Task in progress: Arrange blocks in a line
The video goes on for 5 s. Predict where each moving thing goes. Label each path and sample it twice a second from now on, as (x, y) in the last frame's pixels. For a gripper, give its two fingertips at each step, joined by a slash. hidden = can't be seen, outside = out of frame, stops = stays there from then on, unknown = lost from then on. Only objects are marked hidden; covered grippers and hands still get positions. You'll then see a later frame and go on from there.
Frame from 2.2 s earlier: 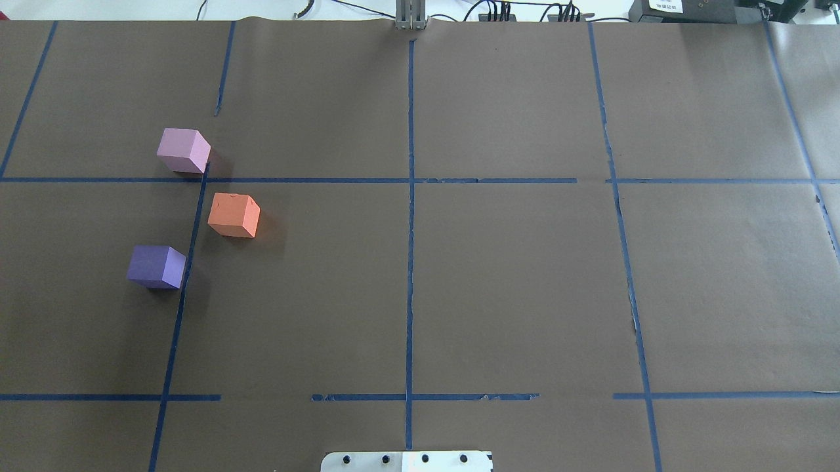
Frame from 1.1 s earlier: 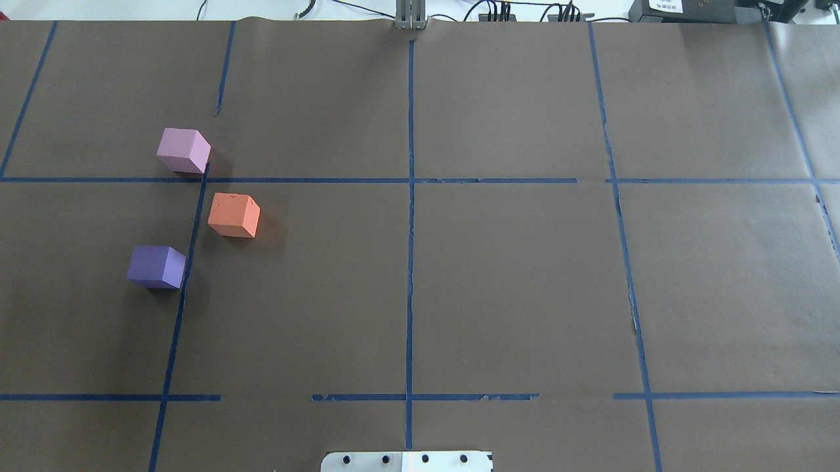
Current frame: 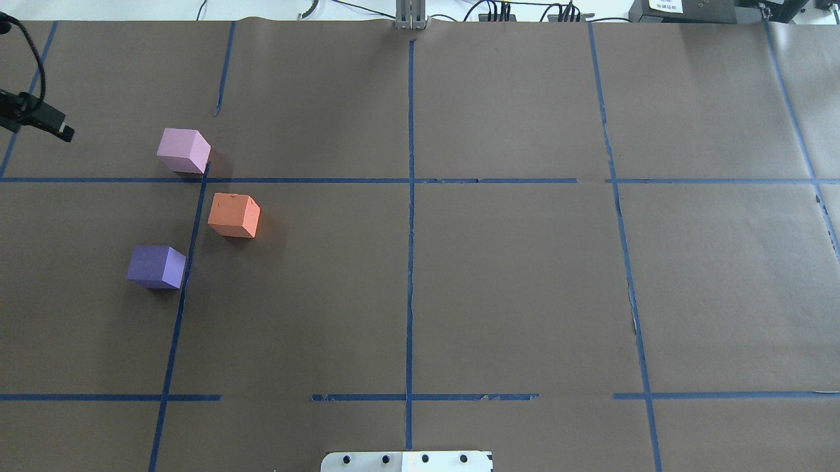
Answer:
orange block: (234, 215) (234, 215) (234, 215) (234, 215) (234, 215) (234, 215) (235, 213) (217, 205) (178, 188) (138, 172) (137, 179)
robot's left gripper: (18, 126)/(66, 136) (141, 154)/(185, 163) (200, 182)/(244, 190) (207, 198)/(251, 200) (211, 208)/(255, 210) (212, 211)/(254, 213) (218, 215)/(254, 216) (210, 188)/(240, 187) (143, 150)/(175, 151) (116, 165)/(148, 166) (127, 181)/(158, 184)

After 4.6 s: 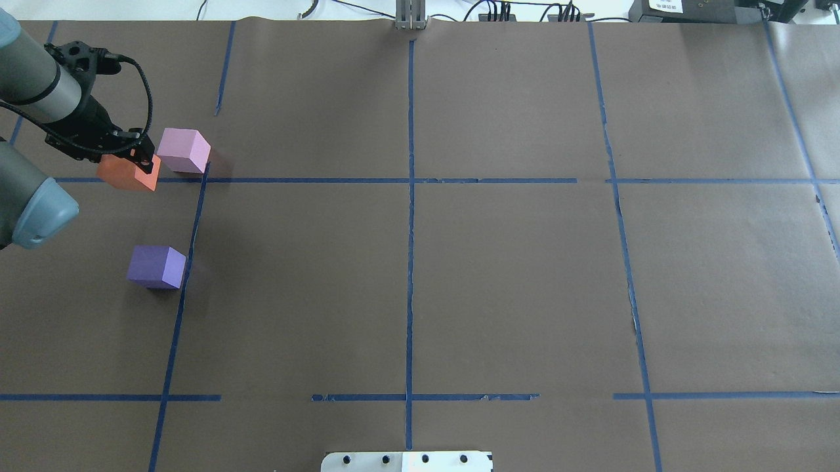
orange block: (129, 168) (140, 182) (152, 197) (156, 203) (161, 206) stops
robot's left gripper: (116, 167)/(148, 169) (130, 185)/(161, 188) (142, 197)/(171, 199) (144, 203)/(173, 205) (150, 205)/(178, 207) (151, 206)/(179, 208) (151, 207)/(180, 209) (147, 206)/(184, 208) (143, 204)/(186, 206) (140, 194)/(185, 197) (126, 180)/(174, 183)

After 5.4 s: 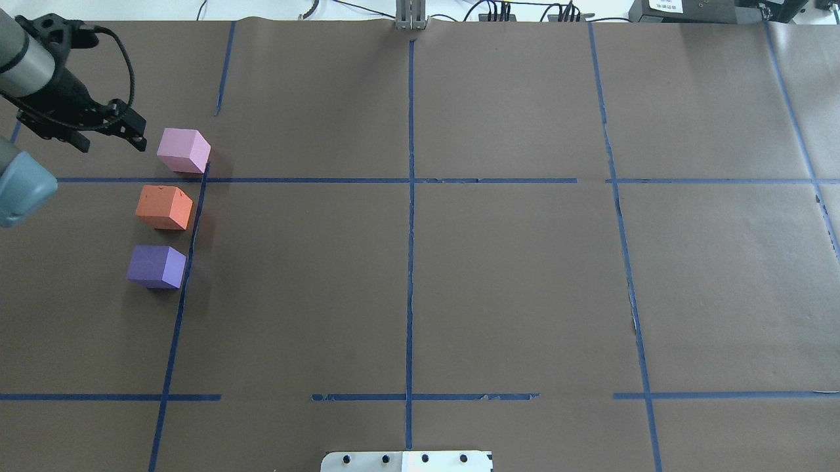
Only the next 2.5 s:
robot's left gripper: (84, 145)/(137, 145) outside/(13, 123) outside outside outside outside

